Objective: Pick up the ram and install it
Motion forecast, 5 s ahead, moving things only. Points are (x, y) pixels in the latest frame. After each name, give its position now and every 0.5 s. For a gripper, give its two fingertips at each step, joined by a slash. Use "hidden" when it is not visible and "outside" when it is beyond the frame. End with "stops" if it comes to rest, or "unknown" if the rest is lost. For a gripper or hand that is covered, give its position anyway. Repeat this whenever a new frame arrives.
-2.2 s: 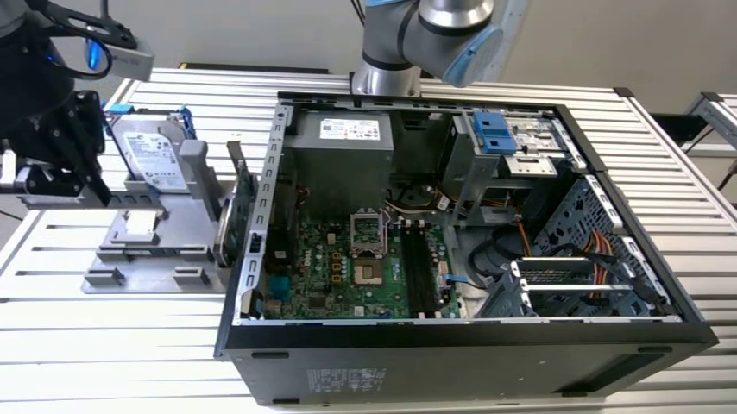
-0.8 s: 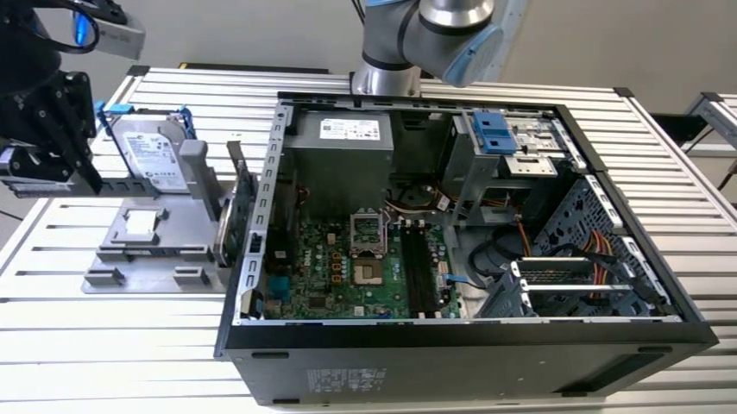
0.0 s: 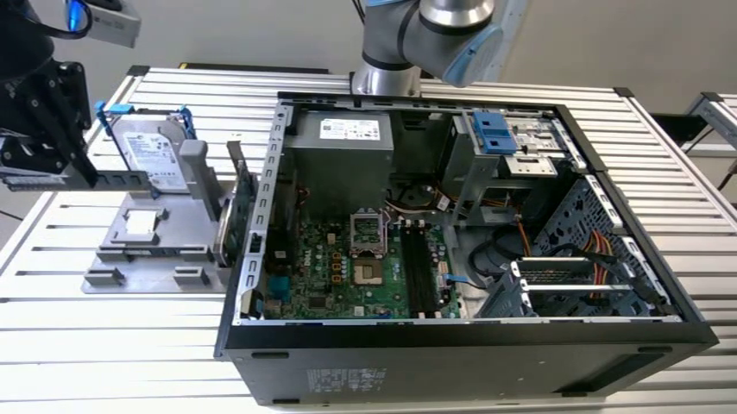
RAM stick: (73, 181) (69, 177) (66, 173) (63, 168) (60, 164) (57, 160) (56, 157) (55, 155) (54, 153) (55, 152) (65, 152)
gripper: (86, 182)/(86, 182) (83, 178)/(83, 178) (81, 173)/(81, 173) (77, 169)/(77, 169) (74, 164)/(74, 164) (72, 160)/(72, 160) (69, 156)/(69, 156) (67, 153)/(67, 153) (66, 152)/(66, 152) (68, 152)/(68, 152) (76, 152)/(76, 152)

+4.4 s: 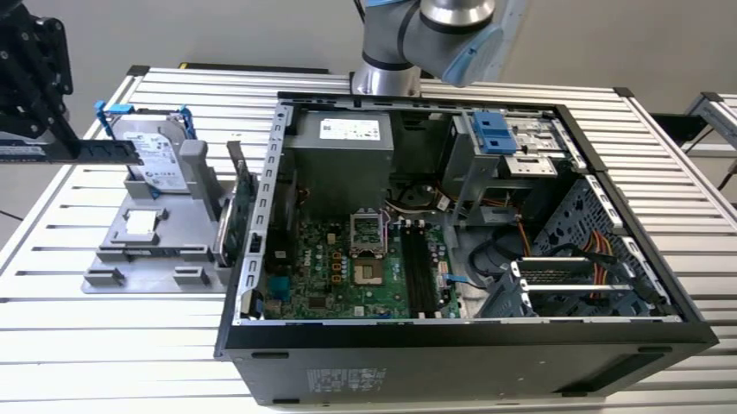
RAM stick: (53, 152) (63, 152) (73, 152) (84, 152) (94, 152) (104, 152) (115, 152) (125, 153) (134, 153) (140, 153) (149, 153)
gripper: (67, 152)/(67, 152) (75, 152)/(75, 152) (85, 152)/(85, 152) (95, 152)/(95, 152) (104, 152)/(104, 152) (115, 153)/(115, 153) (126, 153)/(126, 153) (136, 153)/(136, 153) (145, 153)/(145, 153) (153, 153)/(153, 153) (161, 153)/(161, 153)

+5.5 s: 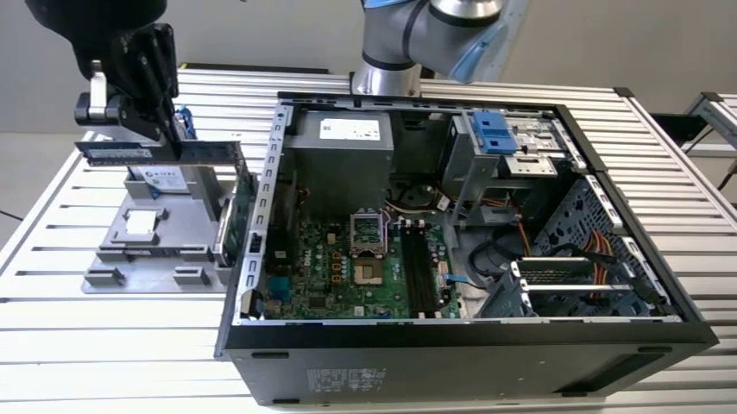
RAM stick: (159, 153) (167, 153) (175, 153) (183, 153) (192, 154) (201, 154) (210, 154) (219, 154) (228, 155) (238, 155) (248, 155)
gripper: (169, 154)/(169, 154) (178, 154)/(178, 154) (187, 154)/(187, 154) (195, 154)/(195, 154) (204, 154)/(204, 154) (212, 155)/(212, 155) (222, 155)/(222, 155) (231, 155)/(231, 155) (240, 155)/(240, 155) (249, 155)/(249, 155) (258, 155)/(258, 155)

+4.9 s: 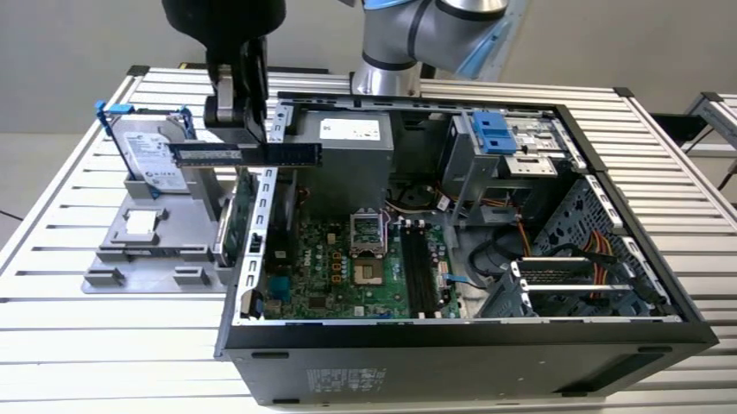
RAM stick: (245, 155) (255, 155) (265, 155) (274, 155) (285, 155) (295, 155) (305, 155) (316, 155) (328, 155) (339, 155) (349, 156)
gripper: (256, 155)/(256, 155) (266, 156)/(266, 156) (275, 156)/(275, 156) (283, 156)/(283, 156) (293, 156)/(293, 156) (304, 156)/(304, 156) (315, 156)/(315, 156) (326, 157)/(326, 157) (338, 157)/(338, 157) (350, 157)/(350, 157) (362, 157)/(362, 157)

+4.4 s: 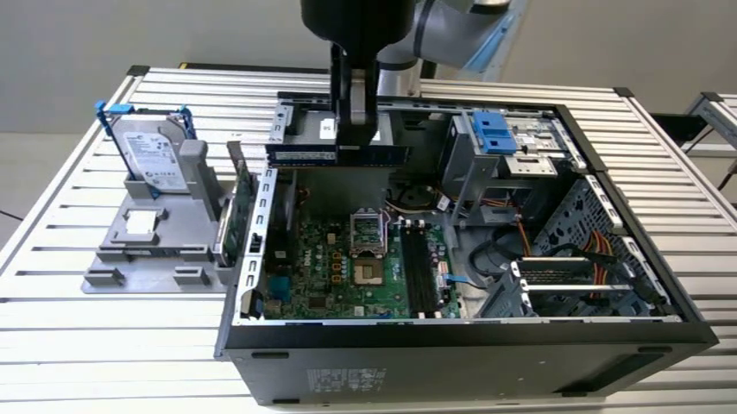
RAM stick: (337, 155) (347, 156) (357, 156) (367, 156) (375, 156) (382, 156) (388, 156) (392, 156) (394, 156) stops
gripper: (347, 157)/(347, 157) (359, 157)/(359, 157) (370, 158)/(370, 158) (378, 158)/(378, 158) (384, 158)/(384, 158) (389, 158)/(389, 158) (396, 158)/(396, 158) (398, 158)/(398, 158) (402, 158)/(402, 158) stops

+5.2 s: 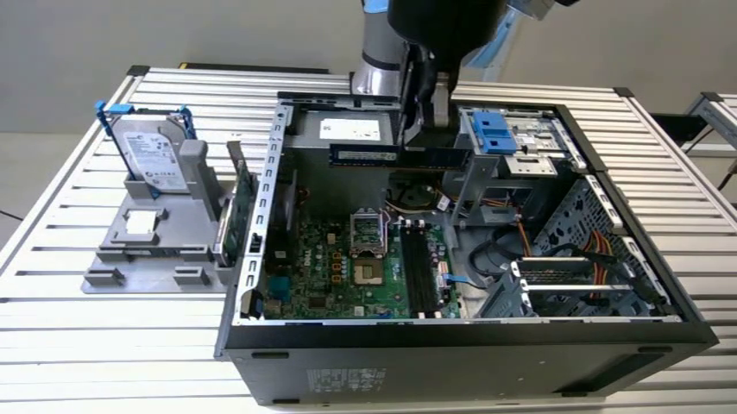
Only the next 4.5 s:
RAM stick: (401, 156) (407, 157) (414, 157) (421, 158) (428, 158) (435, 158) (442, 158) (447, 158) (451, 158) (454, 159)
gripper: (407, 158)/(407, 158) (415, 158)/(415, 158) (423, 159)/(423, 159) (428, 159)/(428, 159) (437, 159)/(437, 159) (443, 159)/(443, 159) (449, 159)/(449, 159) (454, 159)/(454, 159) stops

